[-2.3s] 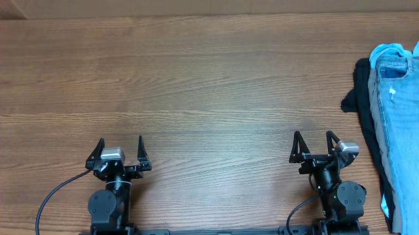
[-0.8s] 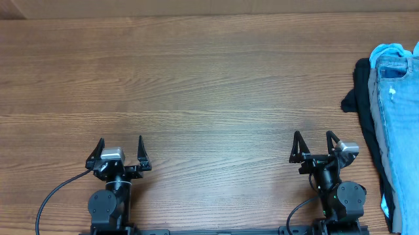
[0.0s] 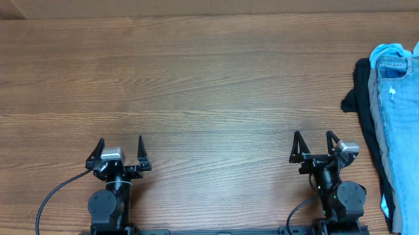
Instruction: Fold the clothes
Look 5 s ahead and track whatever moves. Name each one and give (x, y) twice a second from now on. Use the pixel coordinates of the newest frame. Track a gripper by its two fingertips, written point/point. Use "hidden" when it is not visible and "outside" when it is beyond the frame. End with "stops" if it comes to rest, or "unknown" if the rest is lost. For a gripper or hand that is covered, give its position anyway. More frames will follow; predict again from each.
robot's right gripper: (295, 131)/(326, 132) (296, 130)/(327, 130) (314, 132)/(349, 133) (358, 136)/(402, 140) (344, 141)/(386, 145) (338, 75)/(374, 90) (403, 63)/outside outside (409, 58)/outside (394, 66)/(417, 80) (367, 57)/(392, 65)

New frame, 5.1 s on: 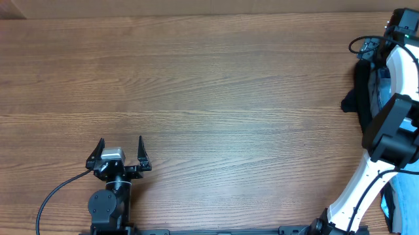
robot's right gripper: (368, 56)/(393, 65) (373, 60)/(395, 68) (376, 70)/(389, 75) (380, 70)/(386, 73) (379, 69)/(394, 75) (385, 65)/(404, 75) (405, 61)/outside (399, 65)/(414, 75) (390, 63)/(405, 72) (382, 51)/(402, 60) (378, 57)/(398, 65)

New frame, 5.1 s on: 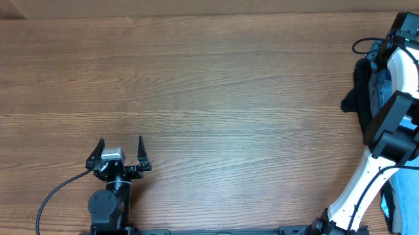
blue jeans: (404, 133) (404, 133) (404, 133) (406, 133) (413, 139) (414, 152) (412, 149) (336, 113) (247, 119) (241, 122) (217, 116)
robot's right gripper: (378, 58)/(397, 65) (375, 64)/(394, 71) (379, 68)/(389, 71) (390, 63)/(391, 63) outside outside outside outside (159, 7)/(159, 7) (124, 35)/(133, 32) (116, 62)/(148, 49)

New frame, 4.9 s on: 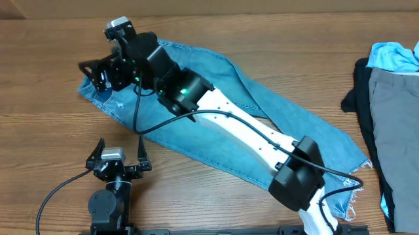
blue jeans: (217, 116) (217, 116) (217, 116) (217, 116) (217, 116) (217, 116) (217, 116) (217, 116) (217, 116) (214, 113) (213, 109)
robot's right gripper: (98, 63)/(128, 48) (251, 50)/(289, 51) (290, 91)/(290, 91) (291, 123)/(297, 125) (281, 121)/(296, 122) (281, 130)/(295, 131) (281, 132)/(295, 133) (280, 136)/(301, 136) (290, 137)/(291, 137) (296, 109)/(297, 109) (308, 69)/(308, 69)

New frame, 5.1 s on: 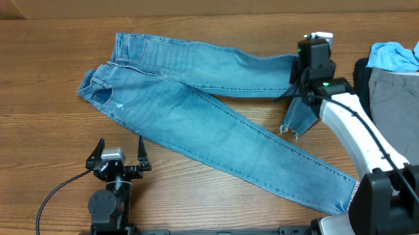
robot's left gripper: (103, 140)/(139, 136) (103, 140)/(139, 136) (103, 140)/(139, 136) (109, 137)/(144, 136) (90, 123)/(132, 121) (93, 87)/(118, 87) (87, 91)/(95, 90) (71, 83)/(94, 80) (84, 87)/(102, 87) (86, 92)/(102, 93) (88, 98)/(97, 98)
robot's right gripper: (313, 67)/(313, 67) (305, 70)/(324, 72) (306, 79)/(342, 88) (305, 126)/(305, 126) (291, 131)/(291, 131) (287, 141)/(287, 141) (288, 144)/(288, 144) (289, 158)/(290, 158) (294, 162)/(296, 163) (293, 168)/(296, 169) (290, 174)/(292, 176)

